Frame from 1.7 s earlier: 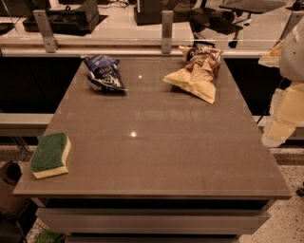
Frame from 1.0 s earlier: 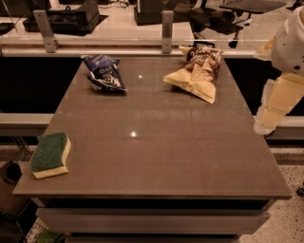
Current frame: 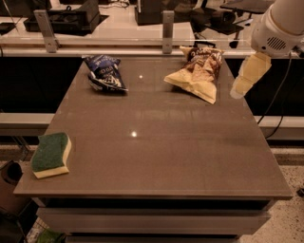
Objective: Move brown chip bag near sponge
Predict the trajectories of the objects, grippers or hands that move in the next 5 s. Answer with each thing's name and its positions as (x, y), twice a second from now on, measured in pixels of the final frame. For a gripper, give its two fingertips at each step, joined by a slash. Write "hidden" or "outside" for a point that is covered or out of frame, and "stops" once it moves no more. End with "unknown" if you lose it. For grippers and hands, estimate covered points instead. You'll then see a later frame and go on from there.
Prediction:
brown chip bag: (197, 74) (197, 74) (197, 74) (196, 73) (194, 72) (192, 70) (190, 69) (189, 67) stops
robot gripper: (235, 96)/(239, 46) (219, 91)/(226, 48) (204, 89)/(212, 52) (191, 88)/(200, 55) (183, 84)/(191, 56) (177, 82)/(186, 55) (171, 80)/(181, 55) (172, 79)/(179, 63) (175, 78)/(179, 69) stops

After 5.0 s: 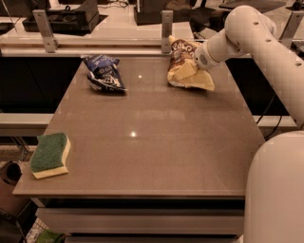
brown chip bag: (188, 65) (192, 63) (196, 61) (200, 55) (206, 51) (212, 46) (217, 46) (218, 50) (213, 60) (202, 69) (191, 78)
robot gripper: (175, 78)/(179, 69) (180, 73)/(183, 65) (185, 68)/(188, 60) (189, 61)/(192, 54) (195, 57)/(198, 49) (202, 53)/(205, 45) (208, 53)/(210, 45) (209, 58)/(211, 49) (201, 69)/(204, 60) (191, 79)/(194, 69) (180, 89)/(183, 78)

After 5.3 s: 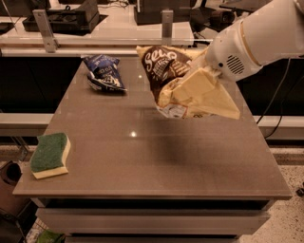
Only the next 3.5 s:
brown chip bag: (184, 84) (168, 90) (155, 100) (144, 111) (131, 118) (119, 125) (113, 127) (114, 124)
robot gripper: (173, 95)/(176, 84) (155, 103)/(158, 92) (139, 114)/(142, 104) (125, 126)/(129, 115) (114, 132)/(118, 122) (103, 139)/(108, 129) (97, 141)/(102, 130) (96, 141)/(104, 124)

